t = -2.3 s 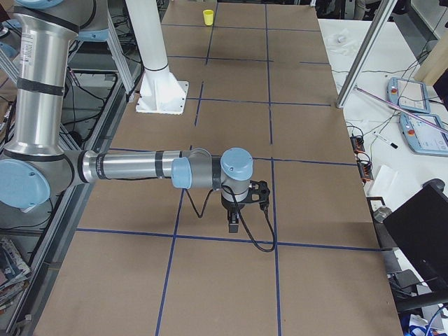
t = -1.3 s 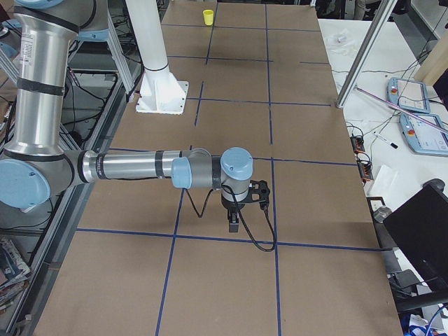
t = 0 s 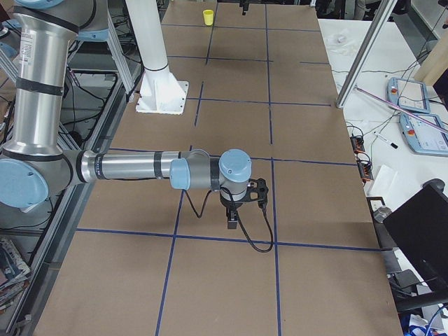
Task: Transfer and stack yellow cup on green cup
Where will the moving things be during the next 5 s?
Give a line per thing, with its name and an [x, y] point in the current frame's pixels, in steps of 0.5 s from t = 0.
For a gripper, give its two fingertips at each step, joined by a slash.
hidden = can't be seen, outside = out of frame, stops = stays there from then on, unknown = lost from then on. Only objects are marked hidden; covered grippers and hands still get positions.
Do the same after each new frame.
robot's left gripper: [236, 10]/[239, 18] [232, 17]/[238, 26] [230, 16]/[239, 24] [223, 16]/[234, 21] [217, 13]/[228, 16] [210, 16]/[221, 17] [205, 18]/[216, 18] [202, 18]/[213, 18] [200, 19]/[210, 19] [199, 19]/[208, 18] [199, 17]/[207, 17]

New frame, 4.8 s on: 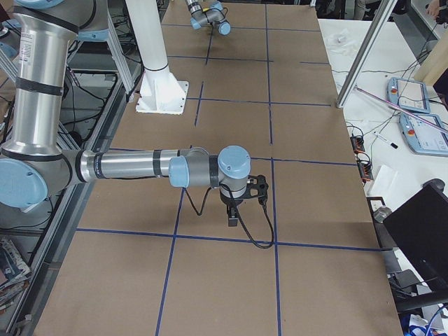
yellow cup: hidden hidden [229, 13] [245, 15] [261, 17] [273, 27] [274, 42] [267, 52] [256, 60] [248, 65] [244, 69]
robot's left gripper: [199, 18]/[207, 17] [202, 16]/[210, 16] [219, 13]/[227, 14] [235, 16]/[243, 19] [253, 19]/[260, 23] [265, 27]/[269, 34] [270, 44]/[269, 51] [264, 54]/[258, 59] [255, 61]/[247, 65] [248, 67]/[239, 70] [244, 69]/[234, 72]
robot's right gripper: [231, 197]/[232, 221] [231, 197]/[232, 221] [231, 197]/[232, 221] [231, 197]/[232, 221] [231, 197]/[232, 220] [232, 196]/[233, 219] [232, 195]/[233, 219] [233, 192]/[235, 216] [237, 180]/[242, 202] [252, 138]/[260, 158] [254, 95]/[258, 113]

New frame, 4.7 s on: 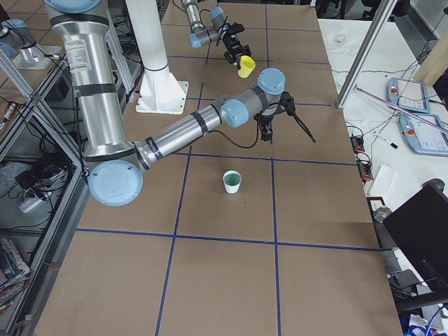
yellow cup: [246, 66] [243, 70] [239, 73] [236, 75] stops
robot's left gripper: [246, 67]/[237, 71] [242, 70]/[233, 73] [240, 72]/[230, 75] [238, 73]/[229, 76] [237, 74]/[227, 77] [235, 75]/[225, 78] stops
robot's right gripper: [255, 122]/[262, 140] [250, 85]/[254, 103] [240, 72]/[243, 89] [239, 68]/[240, 84] [237, 69]/[238, 85] [236, 73]/[237, 86] [236, 77]/[236, 83] [235, 78]/[235, 82] [235, 78]/[235, 79] stops

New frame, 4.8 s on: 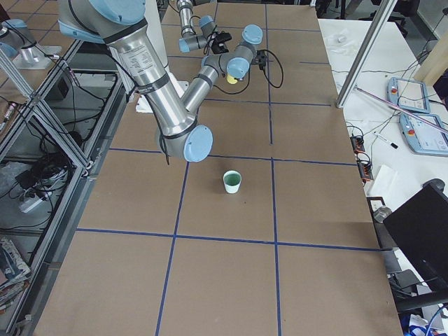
yellow cup: [233, 75] [239, 72] [245, 70] [251, 67] [249, 95] [248, 123] [246, 150] [241, 162] [237, 173] [235, 174] [233, 177]
robot's left gripper: [236, 73]/[222, 78] [236, 73]/[222, 78] [235, 74]/[221, 78] [235, 73]/[221, 78] [239, 71]/[225, 77] [250, 68]/[239, 75] [262, 65]/[255, 73] [268, 56]/[265, 63] [270, 52]/[268, 59] [271, 50]/[269, 57] [273, 45]/[272, 52]
robot's right gripper: [235, 78]/[235, 78] [240, 71]/[240, 72] [246, 68]/[246, 69] [249, 76]/[249, 77] [253, 94]/[253, 95] [253, 126]/[253, 126] [245, 153]/[245, 154] [237, 170]/[237, 170] [235, 176]/[234, 177] [232, 177]/[232, 178] [231, 176]/[231, 177]

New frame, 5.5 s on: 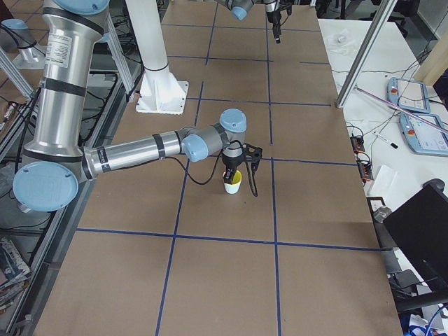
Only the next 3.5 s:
robot's left gripper: [275, 39]/[274, 46] [277, 24]/[274, 33] [272, 6]/[269, 14] outside/[257, 4] outside/[245, 4] stops
robot's right gripper: [233, 172]/[230, 182] [244, 167]/[240, 185] [255, 183]/[253, 205] [254, 198]/[254, 222] [249, 207]/[250, 232] stops

